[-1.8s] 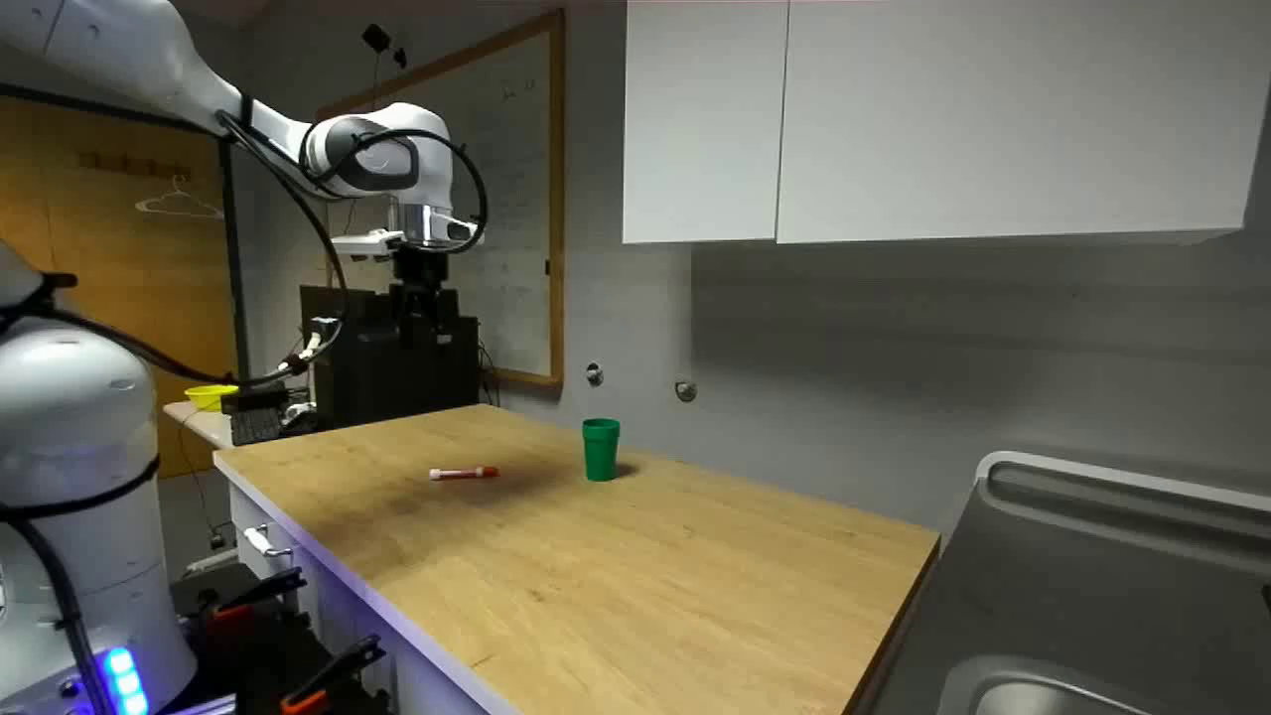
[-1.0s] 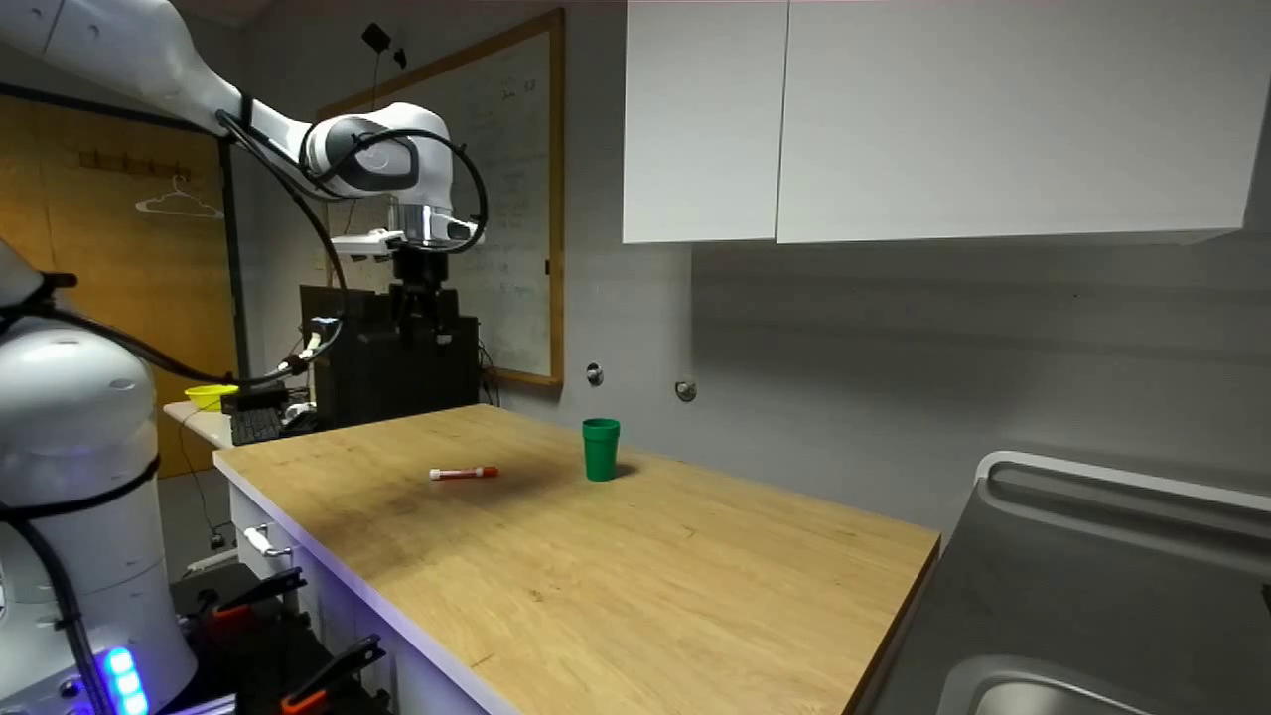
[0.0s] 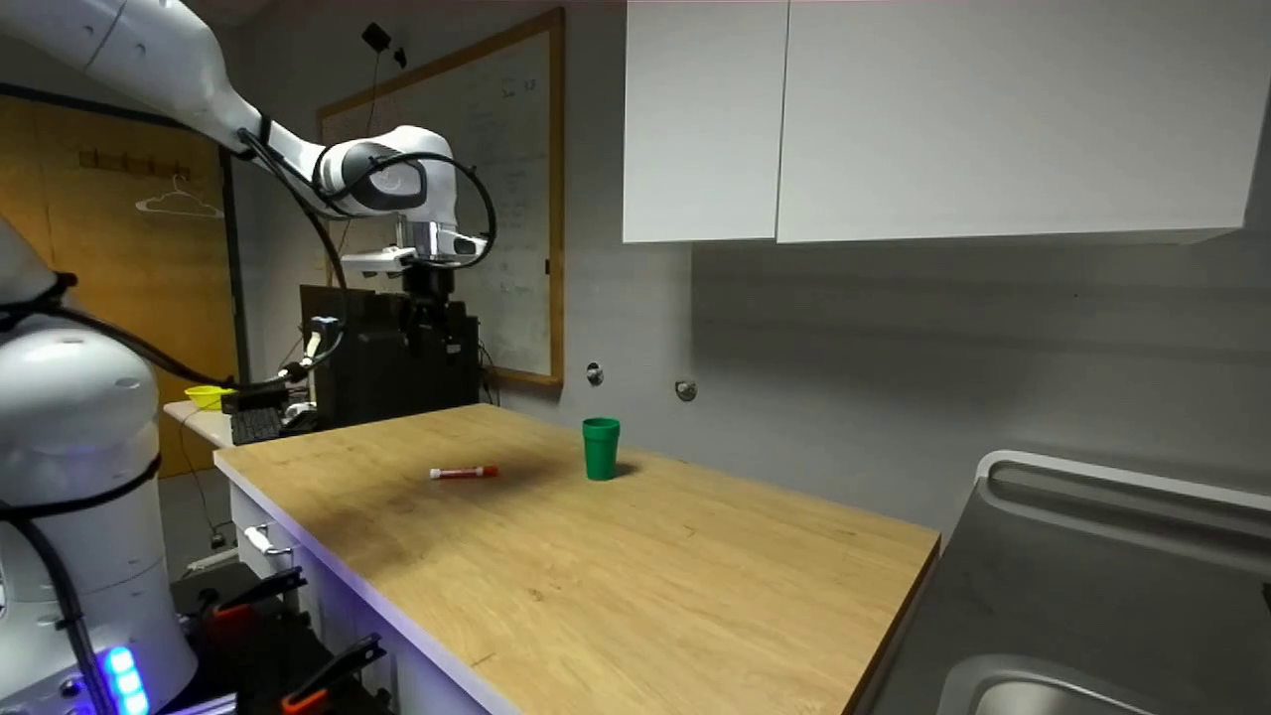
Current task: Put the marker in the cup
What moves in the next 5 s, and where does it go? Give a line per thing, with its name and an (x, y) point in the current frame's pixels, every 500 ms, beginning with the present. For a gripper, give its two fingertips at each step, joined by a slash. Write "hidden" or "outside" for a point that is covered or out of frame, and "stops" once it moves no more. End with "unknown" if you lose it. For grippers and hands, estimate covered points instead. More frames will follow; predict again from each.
red and white marker: (463, 473) (463, 473) (463, 473) (463, 473) (463, 473) (463, 473) (463, 473) (462, 465) (461, 449) (458, 409) (457, 349)
gripper: (450, 366)/(418, 360) (452, 394)/(422, 389) (487, 410)/(463, 400) (500, 443)/(483, 430) (497, 454)/(486, 439) (488, 477)/(479, 461) (479, 484)/(472, 473) (474, 475)/(473, 473) (477, 467)/(476, 465) (478, 427)/(477, 427) (475, 349)/(473, 349)

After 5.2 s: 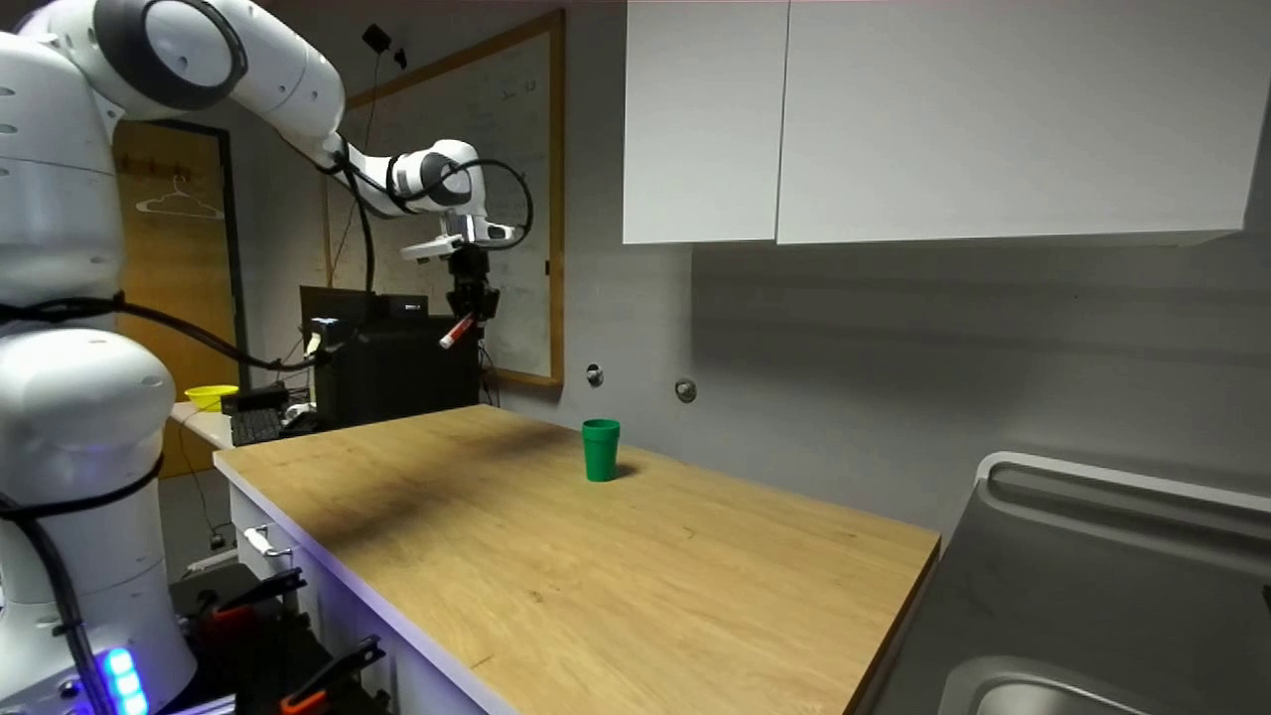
red and white marker: (459, 328) (522, 337) (566, 339) (606, 341) (603, 364) (600, 388) (604, 392) stops
gripper: (481, 336)/(478, 336) (535, 344)/(531, 345) (587, 342)/(584, 343) (616, 350)/(612, 351) (602, 382)/(598, 382) (604, 396)/(600, 395) (613, 388)/(609, 387) (619, 390)/(616, 390) (615, 402)/(611, 401) stops

